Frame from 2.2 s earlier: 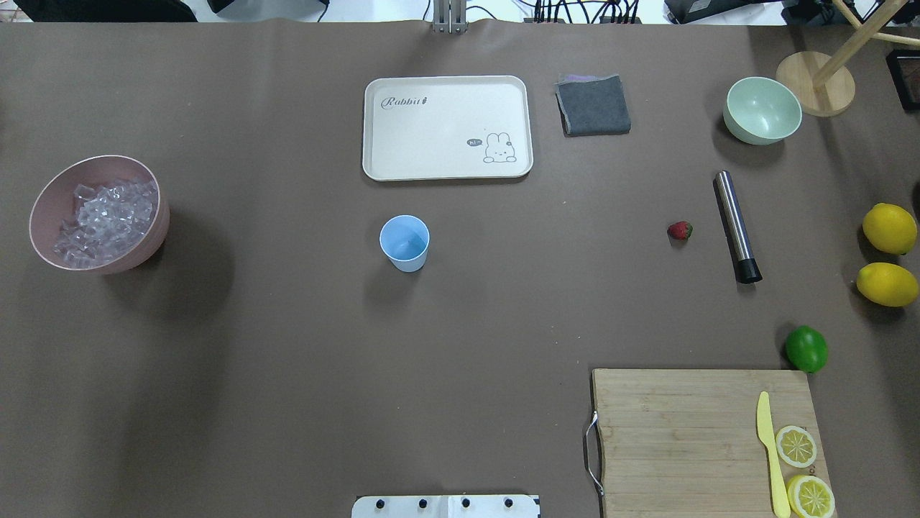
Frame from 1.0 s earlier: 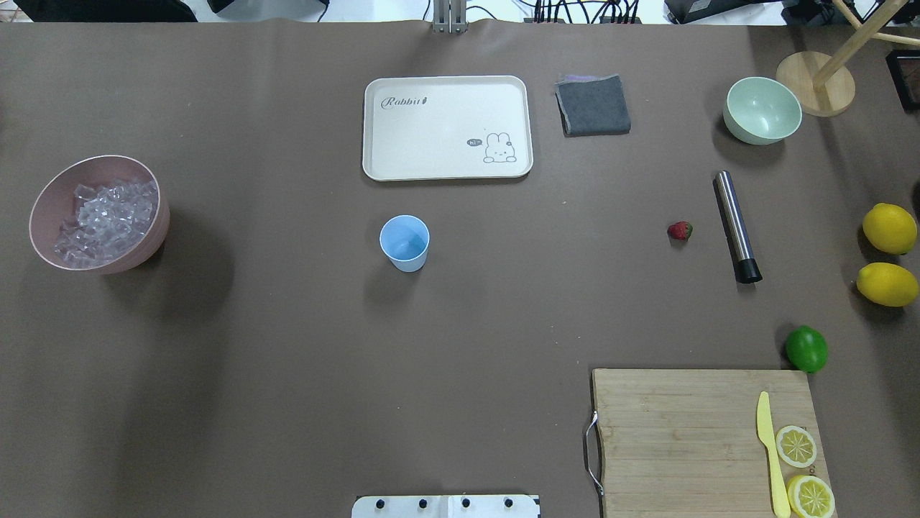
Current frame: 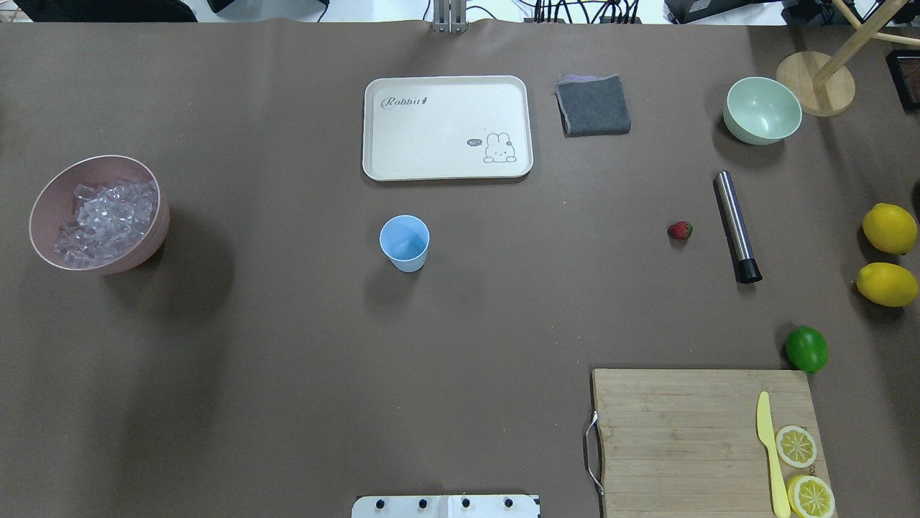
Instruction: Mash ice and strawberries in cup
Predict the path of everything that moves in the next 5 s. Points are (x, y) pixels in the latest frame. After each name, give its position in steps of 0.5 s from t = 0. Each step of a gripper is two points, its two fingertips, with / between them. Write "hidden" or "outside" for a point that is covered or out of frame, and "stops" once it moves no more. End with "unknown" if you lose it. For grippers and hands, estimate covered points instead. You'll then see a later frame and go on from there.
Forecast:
robot's left gripper: outside outside outside outside outside outside outside/(41, 154) (7, 181)/(66, 164) (50, 190)/(106, 169) (64, 191)/(116, 172) (69, 198)/(116, 181)

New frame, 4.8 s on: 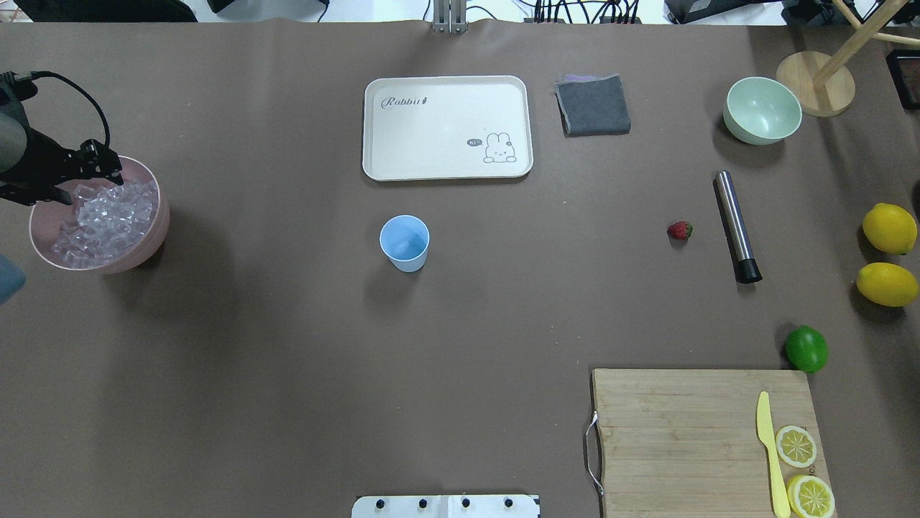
clear ice cube: (93, 211) (93, 211) (93, 211) (93, 211) (94, 212) (95, 214) (91, 207) (74, 178) (125, 175) (232, 193) (339, 210)
robot's left gripper: (68, 196)/(117, 178) (65, 205)/(113, 188) (67, 211)/(114, 194) (68, 214)/(111, 198) (77, 214)/(106, 203) (83, 216)/(107, 207) (87, 207)/(102, 202) (51, 176)/(67, 170) (109, 131)/(123, 123) (266, 150)/(279, 141) (353, 195)/(366, 188)

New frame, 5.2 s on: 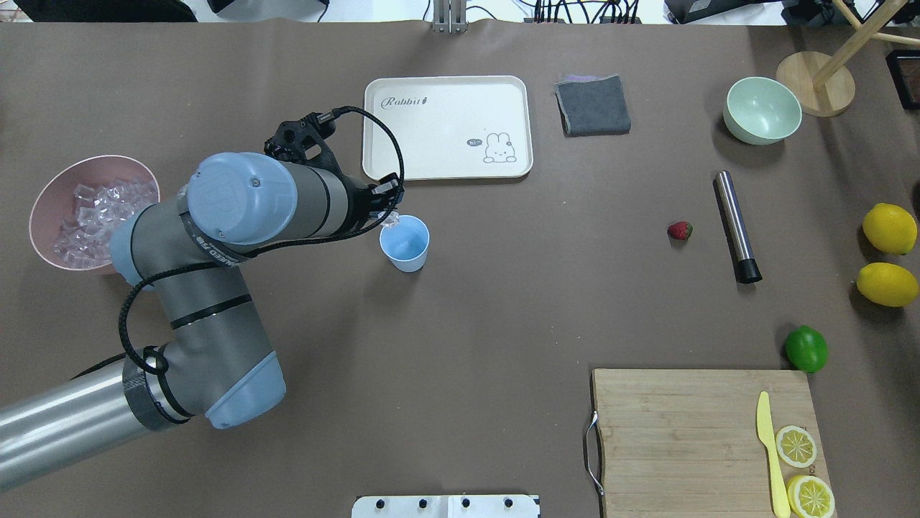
clear ice cube: (391, 219) (397, 229) (402, 240) (407, 248) stops
robot's left gripper: (375, 210)/(388, 203) (388, 228)/(401, 222) (385, 230)/(407, 220) (370, 233)/(418, 210) (296, 193)/(352, 174) (180, 171)/(240, 165) (94, 178)/(155, 178) (54, 185)/(114, 189) (63, 195)/(118, 195) (91, 205)/(136, 205) (97, 208)/(139, 207)

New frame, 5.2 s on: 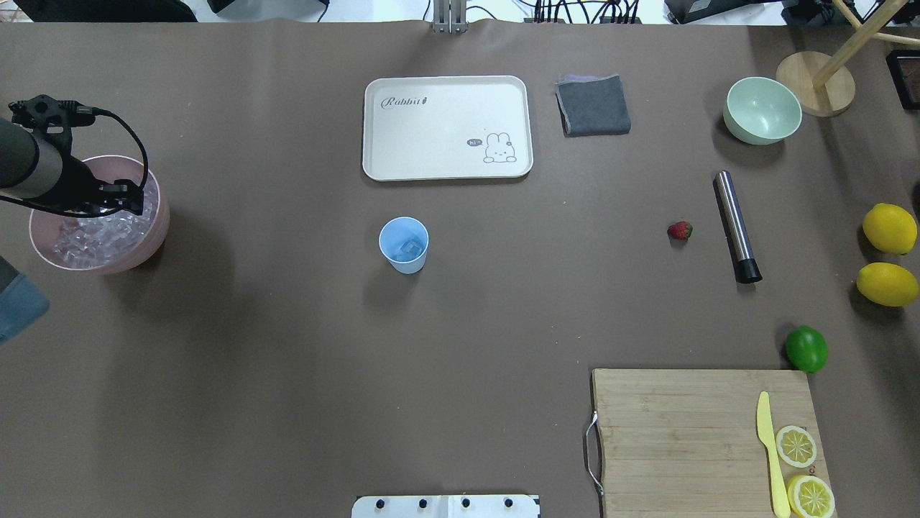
clear ice cube: (124, 210) (124, 211) (126, 213) (126, 213) (126, 213) (136, 200) (174, 169) (224, 160) (292, 189) (360, 217) (405, 239)
robot's left gripper: (98, 208)/(138, 208) (99, 210)/(139, 210) (106, 212)/(143, 212) (121, 215)/(140, 215) (122, 213)/(138, 213) (114, 204)/(129, 203) (136, 173)/(150, 172) (239, 151)/(252, 145) (336, 194)/(349, 188) (382, 231)/(395, 226) (388, 231)/(402, 226)

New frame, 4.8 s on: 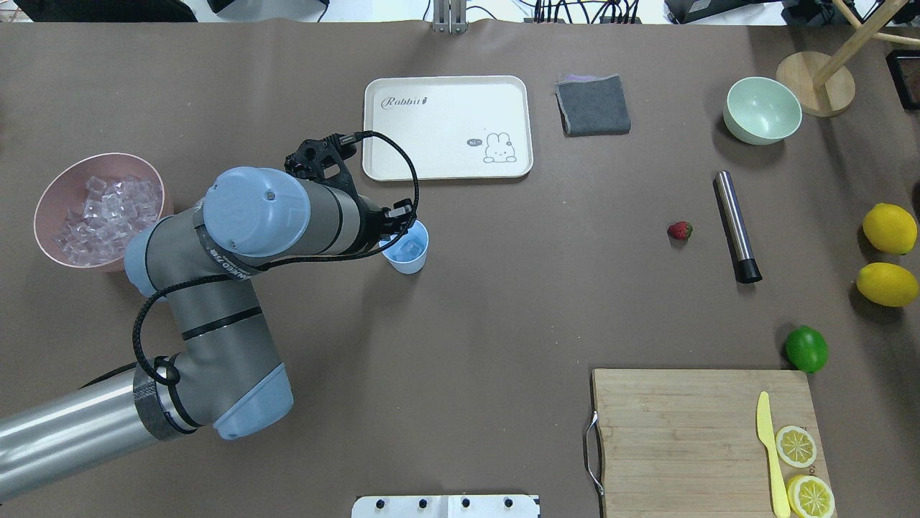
red strawberry: (680, 230) (680, 230) (680, 230) (680, 230) (680, 230) (680, 230) (680, 230) (680, 230) (680, 233) (680, 223) (641, 172)
robot's left gripper: (387, 232)/(400, 226) (379, 233)/(412, 219) (351, 219)/(402, 198) (284, 190)/(336, 173) (201, 181)/(254, 168) (176, 179)/(229, 165) stops
robot's right gripper: outside outside outside (827, 111)/(879, 103) (661, 167)/(711, 156) (650, 211)/(698, 199) (652, 230)/(699, 217) (655, 236)/(702, 223) (659, 237)/(700, 227) (668, 228)/(686, 224) (631, 172)/(650, 167)

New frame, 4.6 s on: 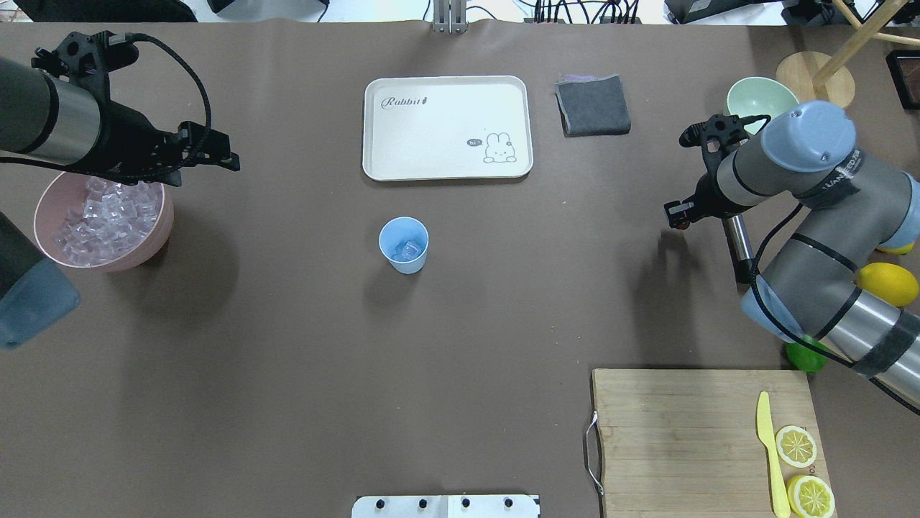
red strawberry: (680, 222) (626, 171) (496, 184) (412, 227) (399, 241) stops
robot's left gripper: (181, 177)/(235, 164) (177, 178)/(231, 165) (175, 180)/(228, 166) (173, 180)/(227, 166) (173, 181)/(227, 167) (173, 181)/(227, 167) (174, 180)/(227, 167) (177, 178)/(230, 164) (179, 175)/(233, 162) (193, 177)/(247, 165) (207, 184)/(261, 175)
robot's right gripper: (668, 224)/(686, 219) (621, 165)/(639, 161) (473, 188)/(493, 186) (405, 221)/(426, 217) (390, 232)/(411, 228) (383, 238)/(407, 233) (377, 216)/(429, 208) (482, 151)/(542, 151) (646, 147)/(702, 139) (710, 185)/(760, 175) (714, 193)/(762, 184)

